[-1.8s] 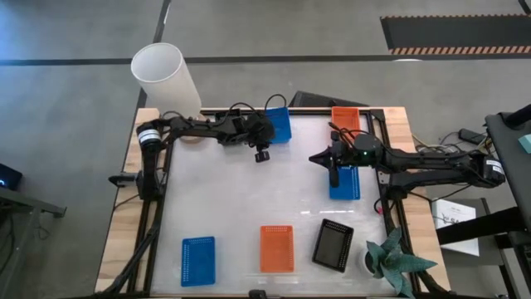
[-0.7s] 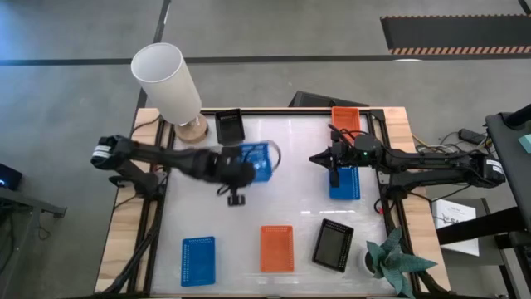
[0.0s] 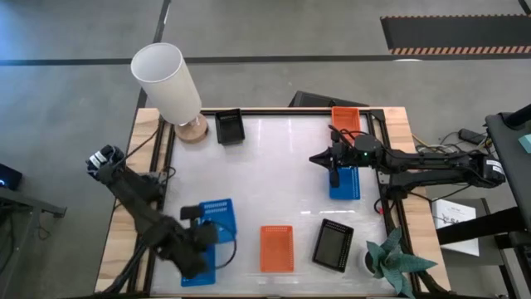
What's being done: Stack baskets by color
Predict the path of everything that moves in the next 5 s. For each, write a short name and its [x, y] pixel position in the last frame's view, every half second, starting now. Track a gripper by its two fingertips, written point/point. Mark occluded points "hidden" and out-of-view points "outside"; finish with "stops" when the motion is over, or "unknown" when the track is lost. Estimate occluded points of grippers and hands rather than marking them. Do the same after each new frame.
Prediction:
blue plastic basket: [217, 222] [198, 252] [200, 252] [201, 256] [200, 257] [198, 255] [200, 257] [201, 258] [201, 258] [199, 254] [198, 251]
robot's left gripper: [210, 241]/[210, 241] [192, 278]/[192, 278] [194, 280]/[194, 280] [193, 279]/[193, 284] [198, 281]/[198, 283] [198, 281]/[198, 281] [201, 282]/[202, 285] [207, 287]/[208, 293] outside [201, 290]/[201, 290] [191, 282]/[191, 282]

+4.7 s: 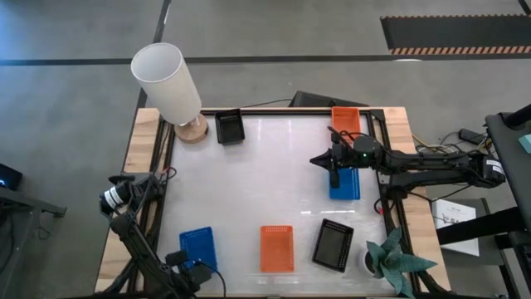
robot's left gripper: [195, 283]/[195, 283] [200, 274]/[200, 274] [240, 244]/[240, 244] [257, 190]/[257, 190] [245, 183]/[245, 183] [235, 181]/[235, 181] stops
robot's right gripper: [310, 160]/[310, 160] [310, 160]/[310, 160] [310, 160]/[310, 160] [310, 160]/[310, 160] [310, 156]/[310, 152] [308, 156]/[309, 150] [305, 156]/[307, 151] [299, 159]/[302, 153] [318, 170]/[326, 163] [333, 176]/[342, 171] [328, 183]/[337, 180]

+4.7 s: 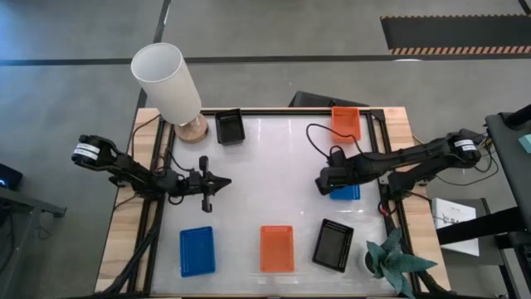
blue plastic basket: [344, 180] [346, 179] [312, 177] [273, 177] [252, 184] stops
robot's left gripper: [231, 181]/[231, 181] [231, 181]/[231, 181] [231, 181]/[231, 181] [232, 181]/[232, 181] [232, 181]/[232, 181] [234, 182]/[234, 182] [235, 182]/[235, 182] [244, 181]/[244, 182] [250, 172]/[252, 178] [244, 166]/[249, 174] [241, 168]/[247, 176]
robot's right gripper: [327, 179]/[336, 175] [326, 185]/[331, 183] [311, 185]/[311, 185] [275, 190]/[275, 189] [259, 192]/[259, 191] [259, 189]/[257, 186] [272, 179]/[272, 178] [293, 165]/[293, 165] stops

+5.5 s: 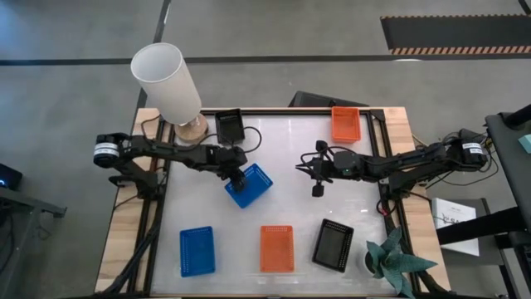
blue plastic basket: [249, 185] [247, 186] [238, 190] [224, 208] [211, 226] [200, 242] [199, 246] [198, 248] stops
robot's left gripper: [242, 171]/[245, 176] [242, 176]/[242, 176] [228, 181]/[228, 181] [206, 208]/[206, 208] [197, 234]/[197, 234] [184, 236]/[184, 236] [182, 241]/[182, 241] [183, 244]/[183, 244] [183, 245]/[184, 245] [183, 244]/[189, 246] [184, 244]/[185, 245]

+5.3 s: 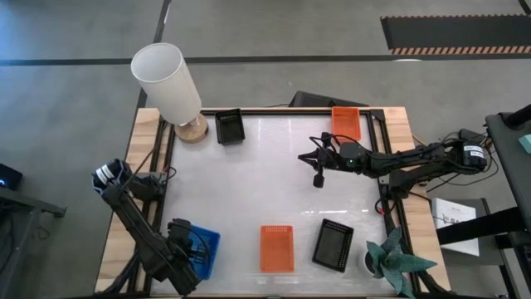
robot's left gripper: [184, 244]/[184, 244] [190, 244]/[192, 245] [186, 241]/[193, 244] [190, 240]/[190, 240] [196, 243]/[196, 243] [190, 240]/[197, 245] [220, 241]/[220, 242] [209, 230]/[210, 231] [221, 234]/[221, 235] [246, 197]/[247, 198] [242, 180]/[242, 180]
robot's right gripper: [298, 156]/[298, 156] [298, 156]/[298, 156] [298, 156]/[298, 156] [298, 156]/[298, 156] [298, 156]/[298, 156] [298, 156]/[298, 156] [298, 156]/[298, 155] [298, 156]/[298, 156] [298, 156]/[298, 156] [296, 174]/[296, 168] [286, 198]/[287, 184]

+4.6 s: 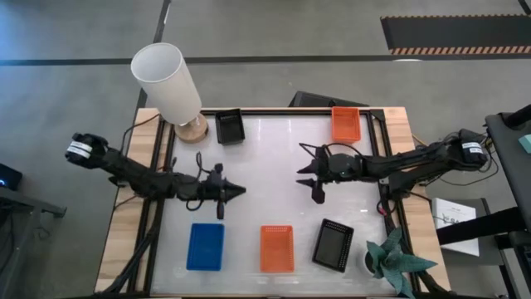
orange plastic basket: [276, 248] [276, 248] [276, 251] [275, 256] [281, 237] [287, 219] [302, 181] [328, 126] [335, 123] [343, 119] [344, 122]
robot's left gripper: [246, 190]/[246, 190] [242, 180]/[242, 181] stops
robot's right gripper: [296, 179]/[297, 172] [282, 204]/[283, 189] [280, 226]/[280, 214] [275, 233]/[275, 220] [279, 245]/[279, 232] [286, 224]/[285, 222] [311, 159]/[311, 159] [340, 100]/[340, 100] [355, 95]/[355, 95] [350, 98]/[350, 98] [346, 99]/[346, 96]

